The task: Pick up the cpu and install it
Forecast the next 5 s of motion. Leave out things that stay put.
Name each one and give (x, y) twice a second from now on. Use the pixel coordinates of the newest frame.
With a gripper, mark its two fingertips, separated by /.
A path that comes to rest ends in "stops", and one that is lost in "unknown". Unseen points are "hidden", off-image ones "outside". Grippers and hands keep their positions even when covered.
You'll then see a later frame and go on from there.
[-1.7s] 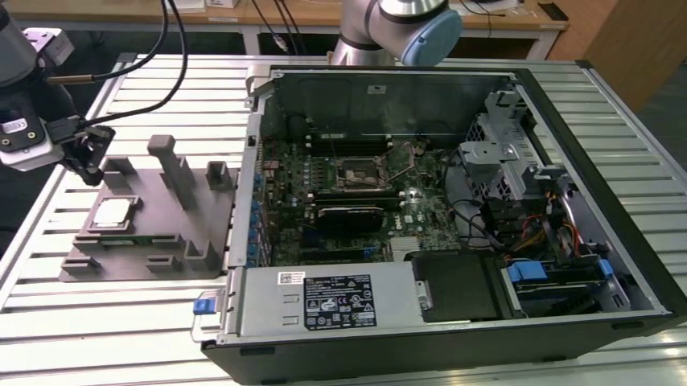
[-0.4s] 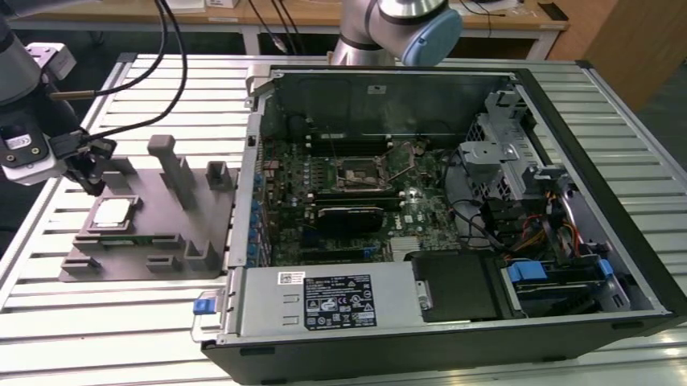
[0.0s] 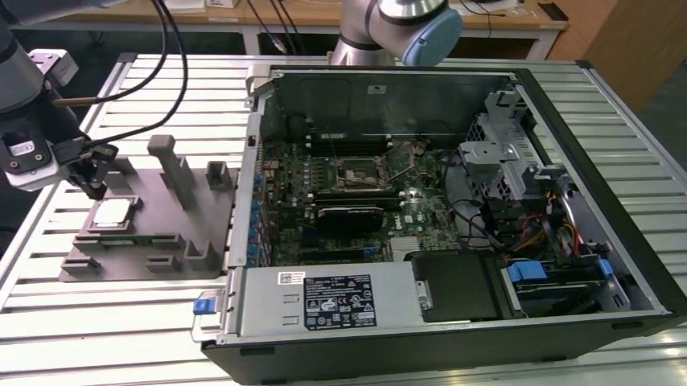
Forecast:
gripper: (104, 197)/(104, 197) (107, 201)/(106, 201) (109, 205)/(109, 205) (111, 209)/(110, 209) (112, 214)/(112, 214) (112, 214)/(112, 214) (113, 214)/(112, 214) (119, 214)/(106, 214) (126, 214)/(97, 213) (131, 213)/(91, 212) (132, 214)/(92, 213)

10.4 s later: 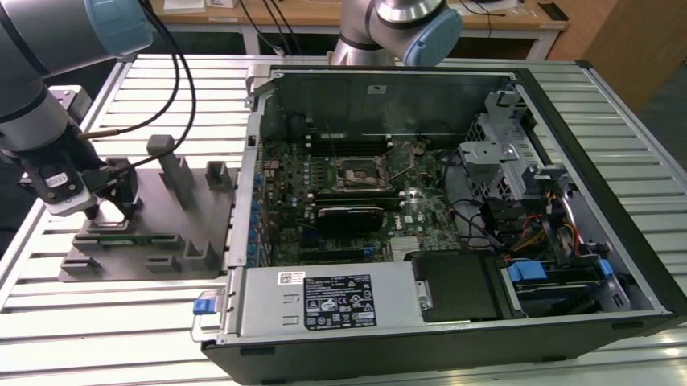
silver cpu chip: (112, 212) (110, 211) (109, 208) (106, 205) (102, 201) (99, 197) (96, 192) (91, 187) (86, 181) (81, 177) (77, 172)
gripper: (131, 215)/(102, 217) (131, 215)/(101, 216) (129, 212)/(99, 213) (126, 209)/(96, 210) (124, 205)/(93, 206) (121, 201)/(89, 202) (117, 196)/(86, 198) (114, 192)/(81, 193) (110, 187)/(77, 188) (106, 182)/(73, 183) (103, 177)/(69, 178)

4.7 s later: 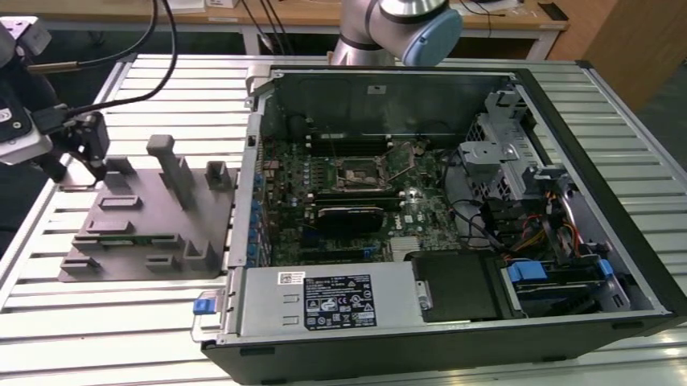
silver cpu chip: (79, 175) (75, 169) (70, 164) (67, 159) (62, 154) (58, 149) (54, 144) (51, 139) (47, 134) (43, 130) (40, 125)
gripper: (105, 180)/(71, 181) (101, 174)/(67, 176) (98, 169)/(63, 171) (94, 165)/(59, 166) (91, 160)/(55, 161) (88, 155)/(51, 157) (85, 150)/(47, 152) (82, 146)/(44, 147) (79, 141)/(40, 143) (76, 136)/(37, 138) (73, 132)/(34, 133)

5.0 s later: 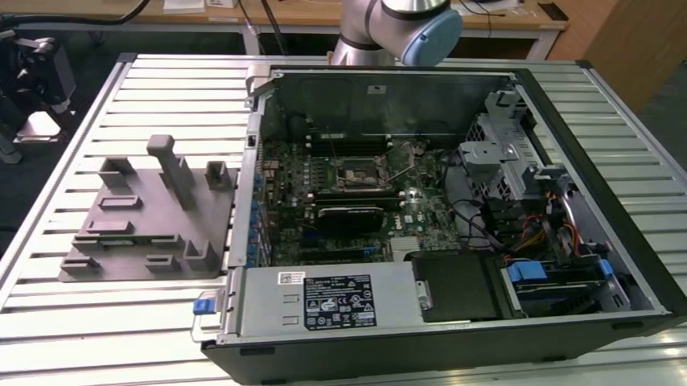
silver cpu chip: (40, 125) (36, 120) (33, 116) (30, 112) (27, 106) (29, 105) (32, 104) (35, 103) (37, 102) (44, 102) (51, 101)
gripper: (73, 132)/(34, 133) (70, 127)/(31, 129) (68, 123)/(28, 125) (65, 119)/(25, 120) (62, 113)/(21, 115) (59, 109)/(18, 111) (59, 109)/(18, 111) (63, 109)/(22, 111) (70, 109)/(29, 110) (78, 109)/(36, 110) (85, 109)/(44, 110)

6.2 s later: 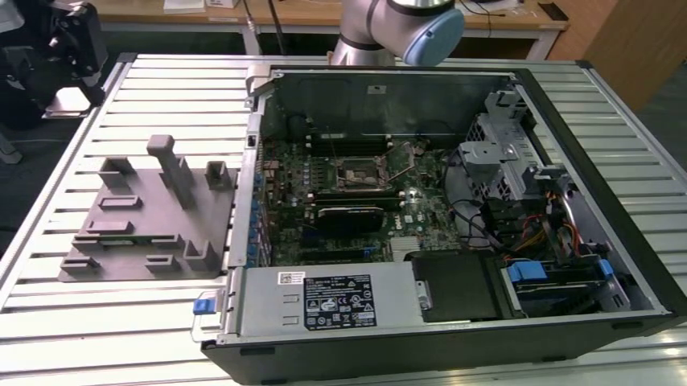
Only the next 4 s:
silver cpu chip: (69, 101) (77, 101) (84, 101) (92, 101) (99, 101) (106, 100) (113, 100) (119, 100) (126, 100)
gripper: (103, 109)/(62, 110) (109, 109)/(68, 110) (116, 108)/(75, 110) (122, 108)/(82, 110) (129, 108)/(88, 110) (136, 108)/(95, 110) (142, 108)/(101, 110) (148, 108)/(107, 110) (154, 108)/(113, 110)

